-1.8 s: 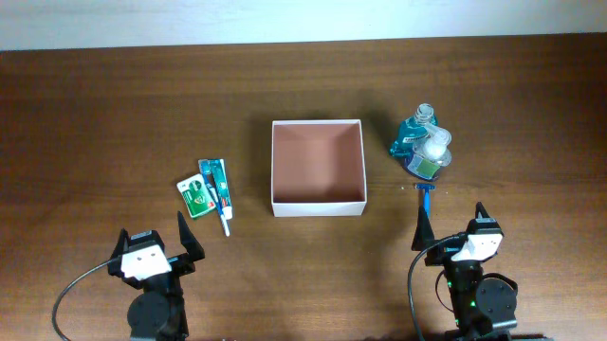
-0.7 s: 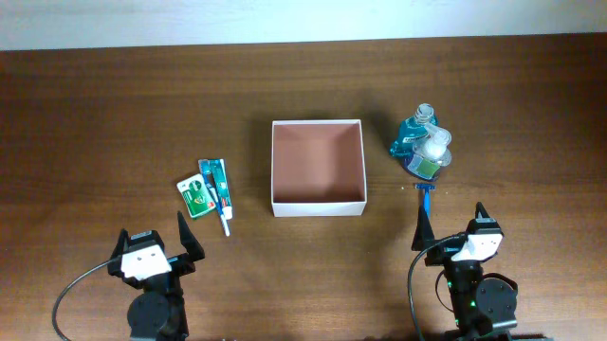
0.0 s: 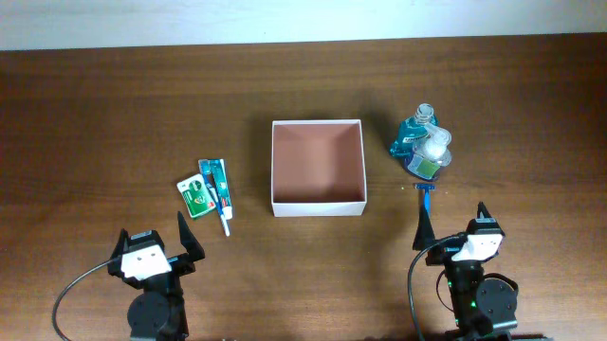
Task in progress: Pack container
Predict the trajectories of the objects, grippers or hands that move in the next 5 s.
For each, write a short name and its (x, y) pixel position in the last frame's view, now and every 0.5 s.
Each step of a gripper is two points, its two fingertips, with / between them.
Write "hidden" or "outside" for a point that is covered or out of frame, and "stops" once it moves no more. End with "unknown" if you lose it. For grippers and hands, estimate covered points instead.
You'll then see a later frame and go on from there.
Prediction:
robot's right gripper: (424, 206)/(474, 205) (423, 202)/(475, 197) (441, 155)/(502, 149) (425, 131)/(479, 117) (395, 121)/(438, 109) (423, 99)/(458, 94) (416, 112)/(449, 107) (411, 111)/(442, 109) (402, 118)/(431, 113) (411, 113)/(441, 107) (413, 110)/(440, 106)

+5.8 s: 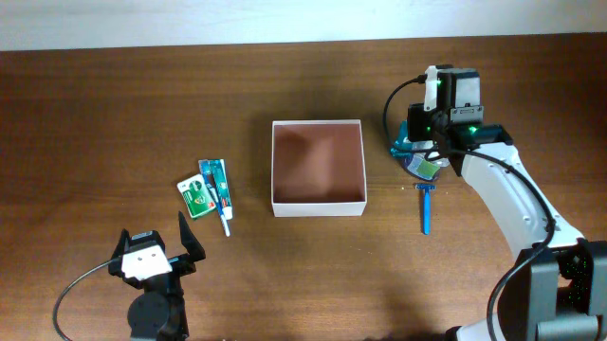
teal mouthwash bottle: (414, 134) (414, 134) (414, 134) (414, 134) (415, 132) (415, 130) (415, 129) (415, 129) (416, 117) (388, 96) (350, 103)
robot's right gripper: (412, 114)/(431, 112) (417, 99)/(429, 98) (417, 104)/(428, 103) (418, 106)/(427, 105) (418, 105)/(426, 104) (416, 104)/(429, 103) (414, 107)/(432, 105) (414, 108)/(424, 107) (417, 100)/(425, 100) (393, 65)/(401, 64) (346, 80)/(354, 77)

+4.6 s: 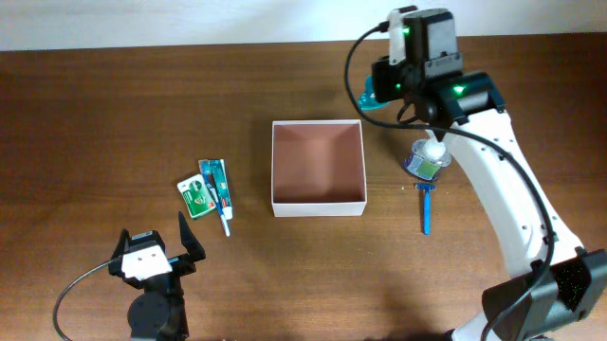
teal mouthwash bottle: (380, 91) (342, 106) (341, 119) (339, 131) stops
robot's right gripper: (379, 68)/(388, 66) (340, 85)/(349, 82) (345, 92)/(354, 91) (337, 106)/(346, 106) (338, 103)/(346, 103) (327, 99)/(353, 99) (412, 84)/(454, 87) (425, 139)/(465, 126) (426, 139)/(460, 125) (429, 141)/(459, 129) (426, 141)/(447, 133)

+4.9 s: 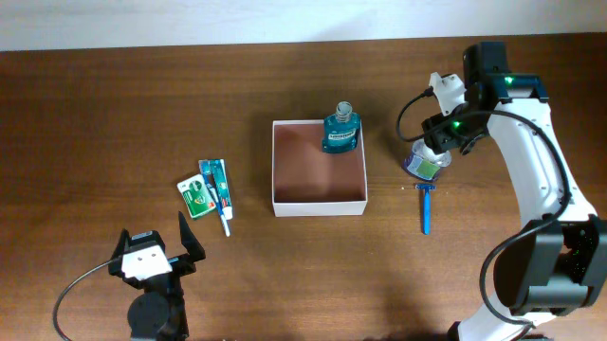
teal mouthwash bottle: (341, 130) (341, 130) (341, 130) (332, 131) (315, 133) (297, 134) stops
clear pump soap bottle: (430, 155) (429, 155) (428, 155) (409, 150) (376, 140) (344, 131) (342, 138) (342, 144) (341, 146) (341, 148) (342, 155)
robot's right gripper: (427, 143)/(453, 133) (426, 140)/(443, 134) (429, 139)/(439, 135) (439, 96)/(447, 95) (370, 89)/(379, 87) (350, 100)/(359, 98) (347, 112)/(356, 110) (347, 113)/(356, 110) (338, 112)/(346, 109) (337, 118)/(345, 115) (335, 123)/(348, 116)

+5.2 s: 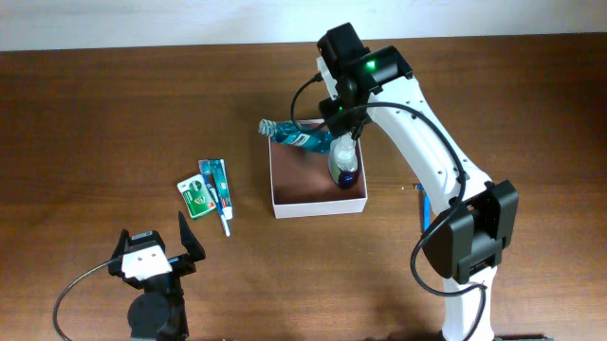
robot's right gripper: (334, 126)/(351, 118) (331, 123)/(352, 111) (295, 112)/(305, 97) (265, 115)/(275, 90) (253, 134)/(262, 106) (250, 137)/(261, 106) (251, 139)/(260, 111) (255, 141)/(264, 117) (261, 132)/(267, 119) (261, 130)/(266, 118) (254, 121)/(263, 100)

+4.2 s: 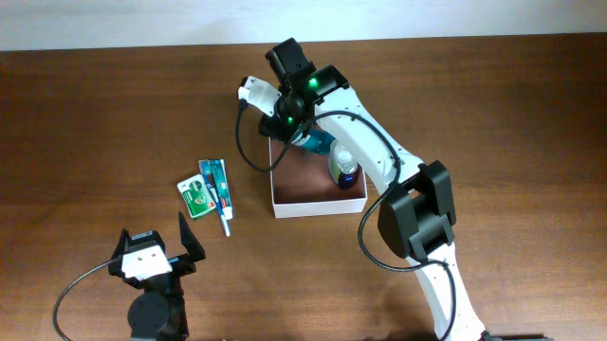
teal mouthwash bottle: (303, 137) (303, 137) (303, 137) (303, 136) (303, 136) (303, 138) (304, 141) (307, 144) (312, 140) (316, 135) (311, 121)
clear pump soap bottle: (343, 158) (343, 158) (343, 158) (343, 158) (343, 158) (343, 158) (344, 161) (346, 167) stops
robot's right gripper: (262, 132)/(267, 119) (258, 121)/(263, 110) (254, 122)/(264, 101) (255, 125)/(265, 107) (254, 127)/(264, 109) (255, 133)/(265, 115) (258, 135)/(265, 121) (259, 132)/(264, 124) (263, 122)/(268, 115) (284, 111)/(288, 106) (293, 100)/(298, 94)

